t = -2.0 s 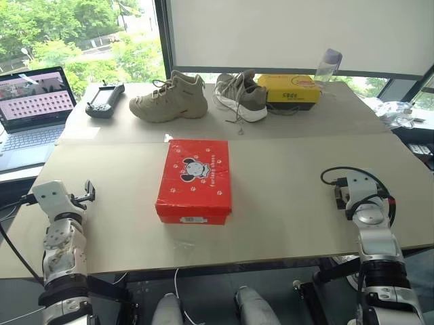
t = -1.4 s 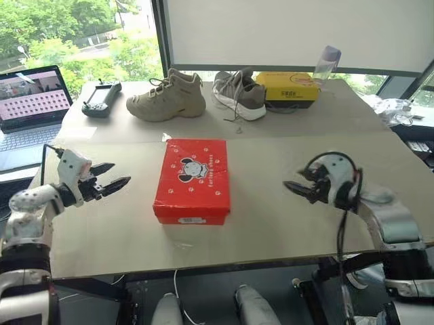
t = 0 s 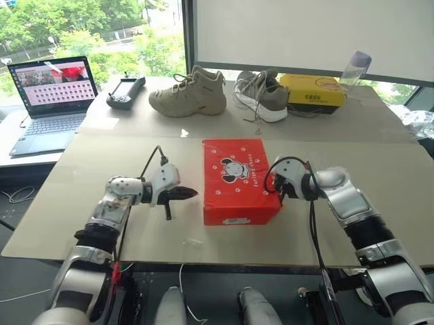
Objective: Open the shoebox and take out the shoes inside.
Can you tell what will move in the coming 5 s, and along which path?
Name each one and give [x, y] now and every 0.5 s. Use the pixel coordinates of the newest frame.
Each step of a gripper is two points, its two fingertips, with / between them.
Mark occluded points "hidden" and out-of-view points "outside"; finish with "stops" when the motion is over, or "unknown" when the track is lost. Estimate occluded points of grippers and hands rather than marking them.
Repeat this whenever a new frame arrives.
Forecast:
red shoebox with hinged lid: [239, 182] [233, 182] [227, 182] [221, 178] [209, 170] [191, 171] [192, 178] stops
left gripper: [197, 192]/[198, 194] [177, 195]/[179, 197] [163, 198]/[165, 200] [163, 196]/[165, 198] [166, 189]/[168, 192] [157, 174]/[159, 176] [144, 164]/[146, 167] [143, 166]/[146, 169] [148, 167]/[151, 169] [153, 171]/[156, 173] [158, 173]/[161, 175]
right gripper: [269, 192]/[269, 188] [266, 192]/[266, 188] [258, 193]/[258, 191] [252, 181]/[252, 178] [210, 139]/[210, 135] [177, 109]/[178, 106] [220, 141]/[223, 134] [221, 171]/[228, 154] [220, 182]/[225, 166] [221, 181]/[225, 168] [223, 176]/[226, 167]

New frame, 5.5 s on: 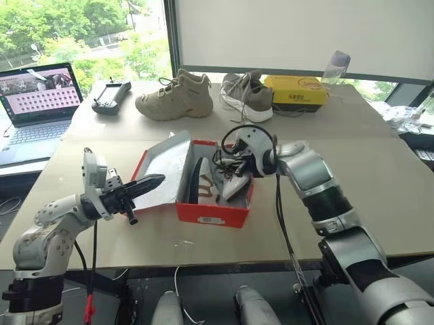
small white sneaker with brown laces: [236, 176] [266, 152] [304, 127] [326, 134] [321, 148] [316, 163] [313, 168] [315, 167] [316, 167] [313, 168] [313, 165]
small white sneaker with brown laces: [205, 184] [204, 184] [205, 184] [204, 184] [203, 184] [201, 184] [200, 184] [200, 183] [199, 183] [197, 183] [209, 163]
left gripper: [163, 175]/[165, 177] [165, 172]/[168, 174] [168, 167]/[170, 170] [170, 163]/[172, 166] [171, 163]/[173, 166] [172, 164]/[175, 166] [170, 166]/[173, 169] [168, 166]/[170, 169] stops
right gripper: [226, 171]/[227, 165] [259, 149]/[261, 143] [301, 124]/[304, 119] [324, 129]/[329, 123] [317, 131]/[329, 123] [310, 133]/[328, 122] [273, 140]/[291, 131] [221, 164]/[234, 163] [189, 178]/[198, 182] [189, 178]/[193, 181] [203, 154]/[206, 158]

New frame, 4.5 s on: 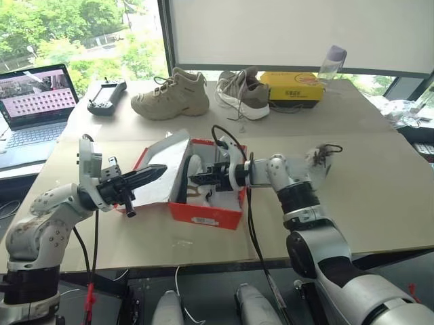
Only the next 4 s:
red shoebox with hinged lid: [188, 179] [191, 176] [203, 174] stops
small white sneaker with brown laces: [197, 183] [209, 163] [259, 89] [303, 128] [346, 166] [353, 175] [348, 177] stops
left gripper: [165, 165]/[167, 168] [165, 165]/[167, 167] [167, 167]/[170, 169] [169, 168]/[172, 170] [171, 169]/[174, 172] [172, 170]/[175, 172] [174, 170]/[176, 173] [136, 164]/[140, 165] [89, 157]/[93, 156]
right gripper: [189, 178]/[193, 181] [203, 154]/[206, 158] [261, 78]/[264, 83] [301, 114]/[304, 120] [342, 149]/[345, 156] [354, 151]/[360, 157] [356, 137]/[366, 140] [332, 149]/[345, 149] [298, 171]/[315, 166]

